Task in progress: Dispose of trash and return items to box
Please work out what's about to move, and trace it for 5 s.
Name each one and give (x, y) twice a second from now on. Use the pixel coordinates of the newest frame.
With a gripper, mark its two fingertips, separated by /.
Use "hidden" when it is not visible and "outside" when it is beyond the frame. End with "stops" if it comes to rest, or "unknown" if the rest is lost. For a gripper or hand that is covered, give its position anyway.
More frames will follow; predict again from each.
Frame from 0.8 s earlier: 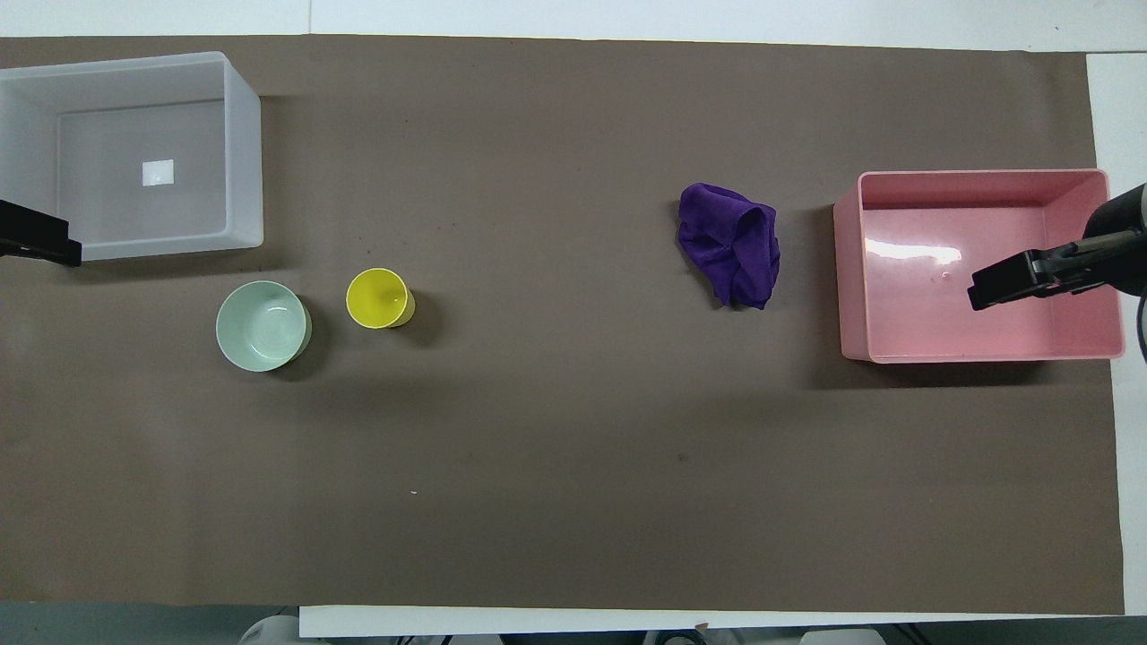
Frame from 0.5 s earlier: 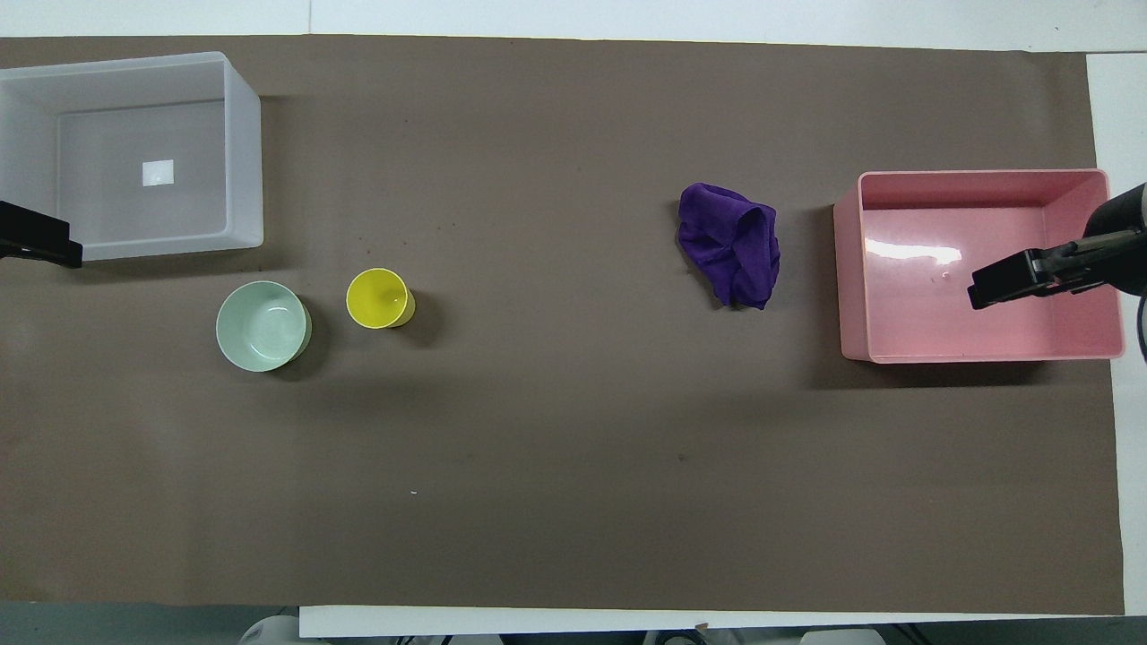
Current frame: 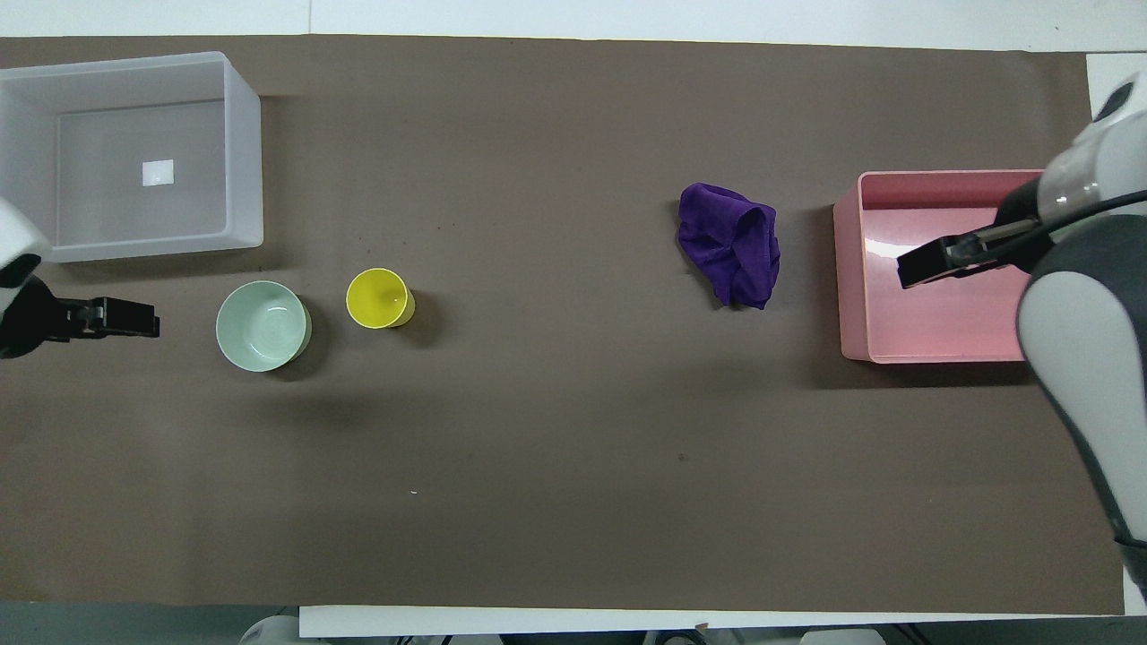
mint green bowl: (262, 326) (262, 326) (262, 326) (186, 273) (107, 153) (157, 166) (179, 172) stops
yellow cup: (380, 299) (380, 299) (380, 299) (380, 299) (380, 299) (380, 299) (380, 299) (380, 299) (374, 305) (296, 232) (116, 151)
purple cloth: (729, 242) (729, 242) (729, 242) (727, 243) (734, 243) (782, 237) (884, 233) (955, 247) (941, 263) (919, 272) (921, 274)
robot's left gripper: (141, 317)/(55, 322) (224, 359)/(155, 367) (245, 338)/(223, 342) (170, 305)/(167, 306) (65, 169)/(63, 170) (148, 192)/(144, 194) (161, 158)/(101, 181) (359, 281)/(292, 300) (354, 311)/(336, 317) (278, 248)/(275, 250) (75, 163)/(72, 164)
robot's right gripper: (1001, 261)/(913, 279) (845, 221)/(775, 242) (777, 211)/(718, 232) (754, 240)/(725, 250) (750, 243)/(746, 245) (795, 242)/(790, 243) (916, 225)/(911, 226) (1011, 245)/(1006, 246) (964, 260)/(959, 261) (954, 263)/(931, 264) (996, 257)/(923, 266)

